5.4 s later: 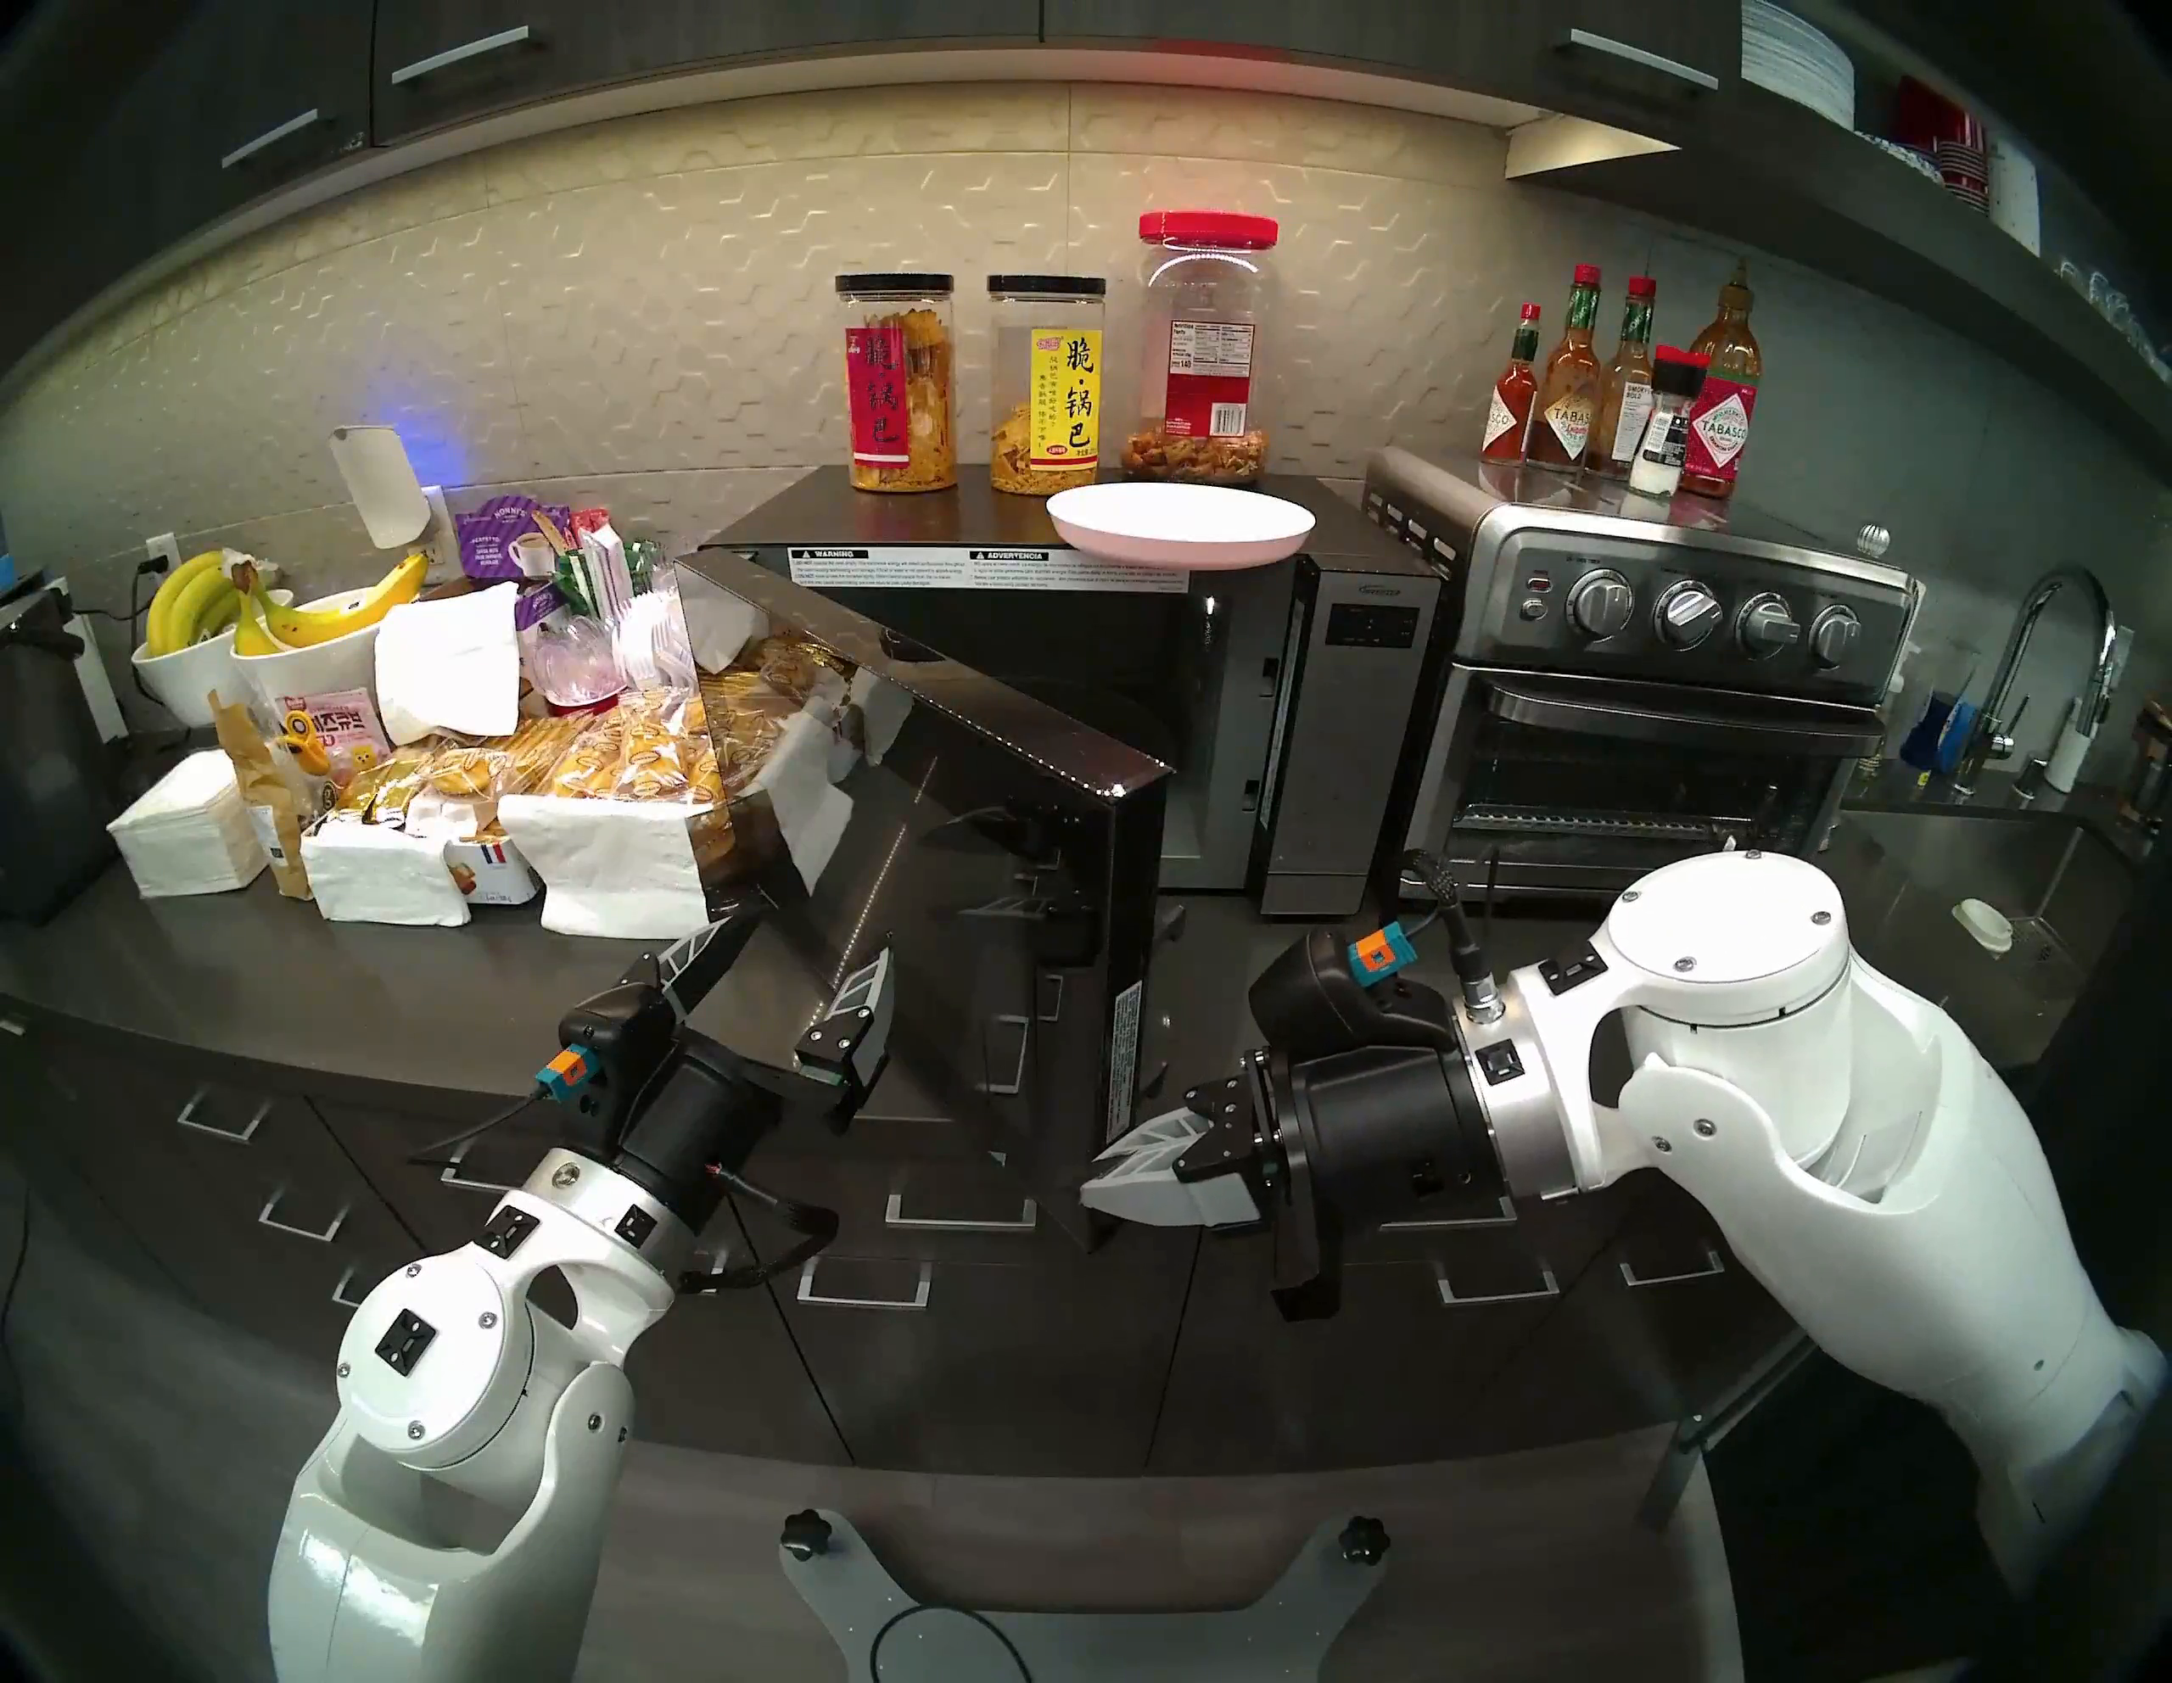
robot's right gripper: (1085, 1191)/(1084, 1195) (1106, 1184)/(1105, 1189) (1190, 1094)/(1189, 1098) (1147, 1100)/(1146, 1103) (1110, 1094)/(1108, 1098) (1101, 1103)/(1100, 1106) (1107, 1103)/(1105, 1107) (1118, 1114)/(1116, 1117) (1125, 1121)/(1123, 1125) (1121, 1130)/(1120, 1134) (1112, 1146)/(1110, 1150)

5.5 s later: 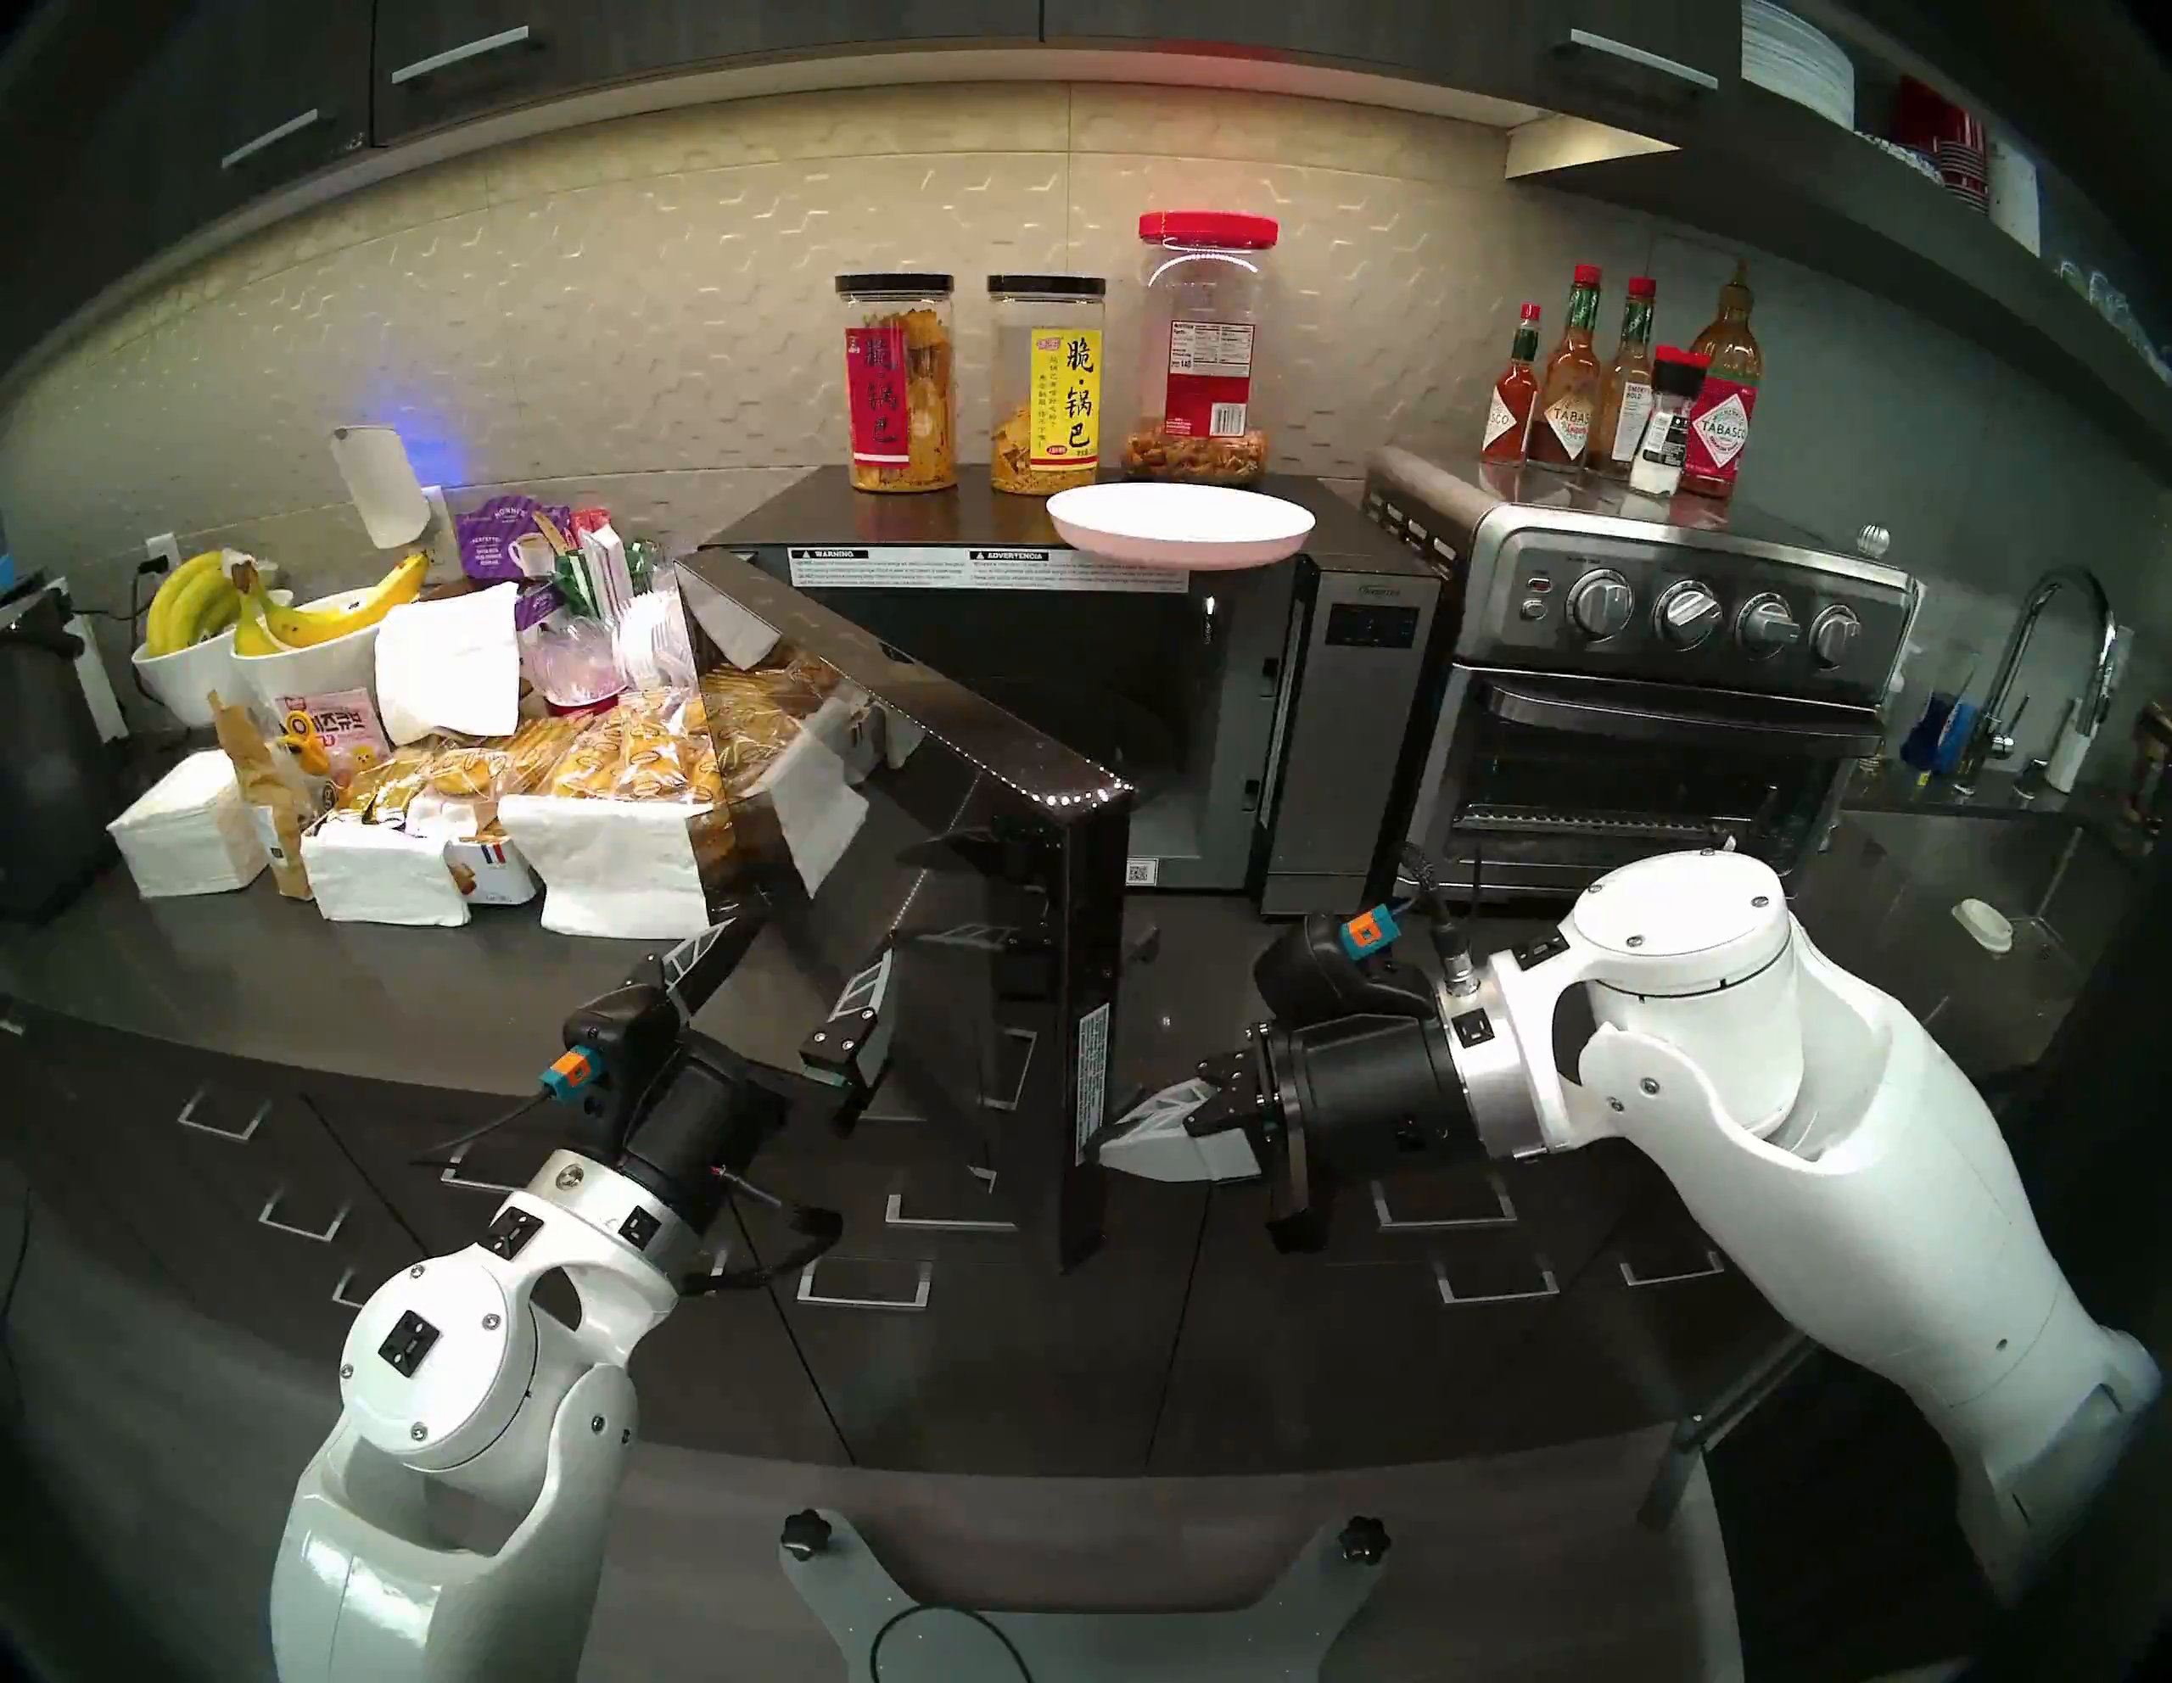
robot's left gripper: (769, 917)/(886, 941) (769, 916)/(886, 941) (769, 916)/(886, 941) (769, 916)/(886, 941) (771, 917)/(888, 942) (761, 951)/(880, 979) (667, 1014)/(789, 1054) (591, 1021)/(715, 1078) (515, 1044)/(630, 1112) (490, 1087)/(596, 1167) (476, 1100)/(578, 1185)
robot's right gripper: (1103, 1152)/(1102, 1157) (1111, 1145)/(1110, 1148) (1146, 1116)/(1145, 1119) (1168, 1102)/(1167, 1106) (1165, 1103)/(1164, 1107) (1161, 1105)/(1159, 1108) (1162, 1103)/(1161, 1107) (1165, 1102)/(1164, 1105) (1177, 1100)/(1176, 1104) stops

